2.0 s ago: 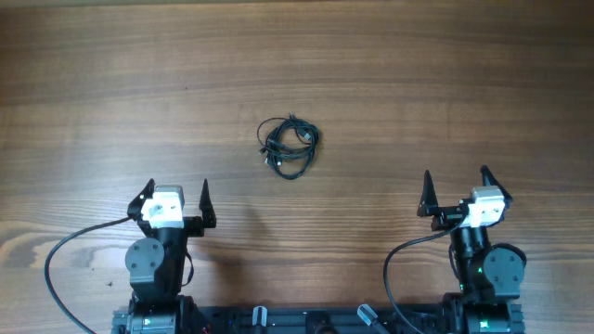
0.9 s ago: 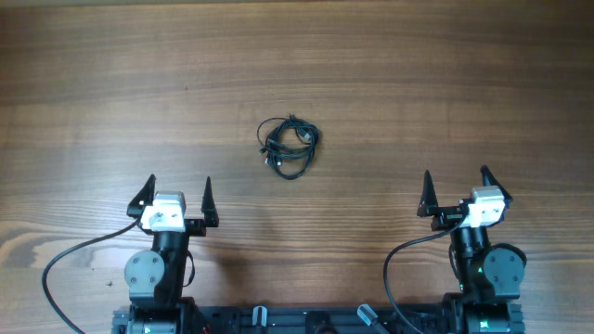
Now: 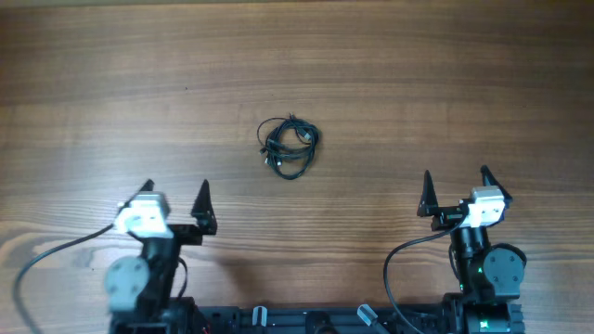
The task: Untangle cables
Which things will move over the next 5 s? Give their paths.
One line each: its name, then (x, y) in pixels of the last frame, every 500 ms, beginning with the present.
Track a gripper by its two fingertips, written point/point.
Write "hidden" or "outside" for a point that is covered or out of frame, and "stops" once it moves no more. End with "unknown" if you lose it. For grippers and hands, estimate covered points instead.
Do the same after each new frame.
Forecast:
robot's left gripper: (152, 180)/(203, 180) (110, 82)/(177, 80) (222, 59)/(262, 54) (234, 115)/(272, 110) (222, 127)/(262, 117) (233, 130)/(274, 123) (233, 136)/(275, 131) (233, 138)/(275, 133) (233, 138)/(275, 133) (233, 138)/(275, 133) (278, 131)/(311, 113)
robot's right gripper: (427, 172)/(480, 167) (427, 172)/(480, 167) (428, 172)/(480, 167) (427, 172)/(480, 167) (427, 172)/(480, 167) (424, 171)/(470, 168) (430, 137)/(478, 131) (400, 50)/(444, 51) (370, 102)/(408, 97) (377, 116)/(416, 114) (376, 113)/(417, 111)

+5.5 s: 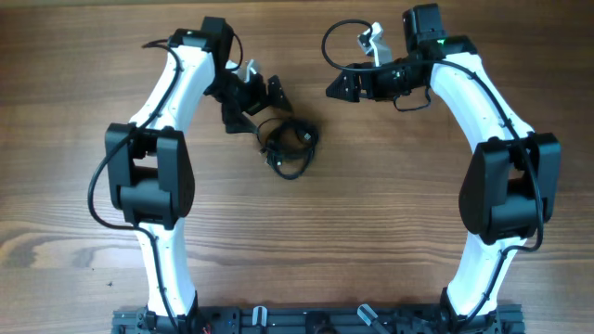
tangled black cables: (290, 147) (290, 147) (289, 145) (261, 135) (237, 124) (244, 127) (264, 147) (274, 149) (284, 151) (289, 152) (289, 152)
robot's left gripper: (256, 129)/(290, 110) (232, 127)/(272, 118) (252, 131)/(252, 131) (249, 120)/(249, 120) (222, 69)/(222, 69) (204, 70)/(204, 70) (272, 95)/(272, 95) (323, 124)/(340, 122) (149, 92)/(195, 63) (133, 103)/(182, 77) (133, 104)/(182, 80)
robot's right gripper: (328, 92)/(354, 93) (335, 99)/(364, 99) (339, 102)/(370, 102) (346, 100)/(365, 99) (321, 102)/(349, 101) (284, 104)/(308, 101) (351, 64)/(383, 70) (407, 57)/(438, 71) (344, 84)/(377, 88) (307, 115)/(327, 81) (292, 131)/(308, 102)

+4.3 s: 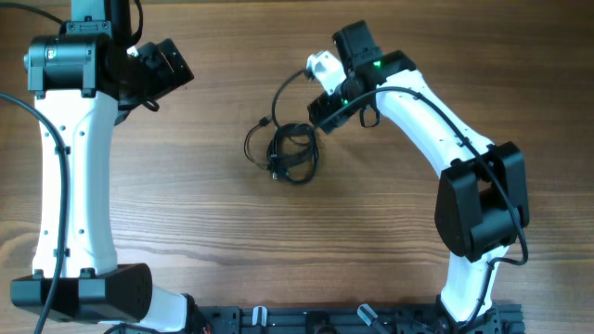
tangled black cables: (289, 152) (289, 152) (289, 152) (276, 128) (283, 116) (290, 104) (294, 94) (287, 88) (283, 86) (290, 117) (279, 154)
robot's left gripper: (134, 102)/(181, 74) (133, 103)/(182, 78) (133, 106)/(183, 82) (133, 106)/(183, 82) (206, 99)/(252, 89) (257, 84)/(296, 86) (281, 80)/(282, 80) (179, 103)/(179, 103) (130, 100)/(130, 100) (91, 96)/(92, 96) (83, 107)/(122, 80)
robot's right gripper: (313, 119)/(337, 98) (293, 119)/(308, 85) (293, 138)/(308, 110) (300, 112)/(300, 112) (316, 90)/(317, 90) (312, 80)/(313, 79) (294, 91)/(295, 91) (376, 57)/(377, 57) (436, 53)/(437, 53) (450, 54)/(451, 54) (361, 100)/(401, 94)

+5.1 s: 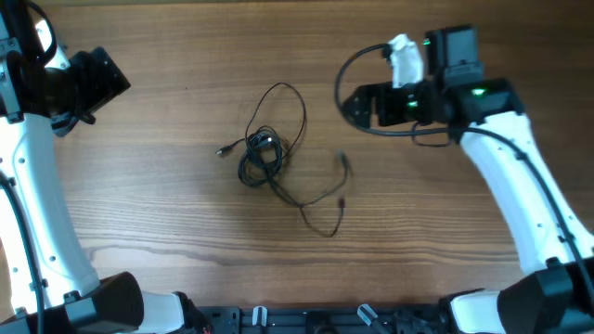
tangled black cables: (275, 162) (276, 164) (284, 161) (300, 144) (303, 151) (305, 158) (308, 160) stops
robot's left gripper: (84, 108)/(124, 79) (87, 111)/(127, 82) (161, 111)/(200, 91) (236, 126)/(269, 115) (249, 129)/(281, 118) (258, 131)/(287, 119) (298, 128)/(298, 128) (282, 130)/(287, 127) (291, 134)/(298, 130) (287, 139)/(296, 134) (297, 140)/(297, 139)
robot's right gripper: (343, 106)/(382, 100) (269, 152)/(298, 161) (285, 134)/(286, 134) (310, 114)/(311, 114) (314, 122)/(314, 122) (308, 126)/(309, 126) (310, 130)/(311, 129) (309, 127)/(309, 126) stops

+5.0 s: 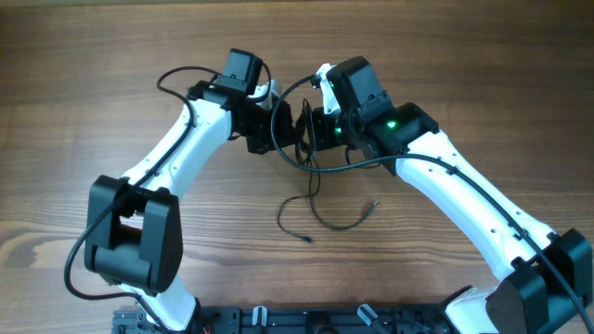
tangled black cables: (310, 159) (320, 153) (322, 143) (314, 135) (316, 142) (310, 137) (315, 120) (364, 123) (338, 143) (334, 151) (311, 144)
robot's left gripper: (300, 139)/(300, 139) (227, 127)/(227, 127) (202, 126)/(202, 126) (263, 127)/(284, 117) (292, 124)/(306, 118) (273, 123)/(273, 123) (208, 136)/(208, 136) (190, 128)/(190, 128) (283, 127)/(316, 117) (299, 131)/(328, 126) (312, 143)/(312, 143)
robot's right gripper: (309, 124)/(309, 124) (324, 115)/(324, 115) (332, 119)/(332, 119) (331, 109)/(332, 109) (329, 115)/(329, 115) (334, 119)/(334, 119) (370, 101)/(370, 101) (405, 105)/(405, 105) (351, 109)/(351, 109) (339, 121)/(339, 121) (352, 121)/(352, 121)

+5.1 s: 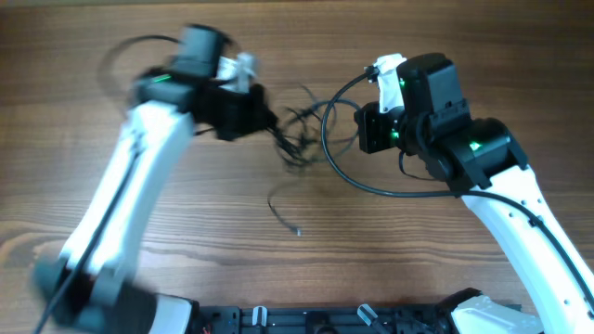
tangled black cables: (304, 142) (320, 154) (433, 109) (369, 134) (305, 159) (252, 178) (240, 173) (263, 165) (308, 154) (325, 149) (324, 149)
robot's left gripper: (280, 125)/(280, 125) (204, 161)/(204, 160) (171, 190)/(171, 190) (152, 109)/(152, 109) (177, 101)/(177, 101) (177, 105)/(177, 105) (178, 113)/(178, 113) (214, 110)/(221, 108) (313, 138)/(329, 142) (274, 118)/(301, 110) (294, 97)/(317, 79)
robot's right gripper: (357, 116)/(358, 116) (358, 122)/(359, 122) (504, 75)/(504, 75) (446, 69)/(446, 69) (278, 129)/(322, 109) (273, 158)/(308, 176) (271, 193)/(277, 199) (251, 152)/(251, 151) (334, 117)/(335, 117) (344, 111)/(344, 111) (335, 119)/(335, 119)

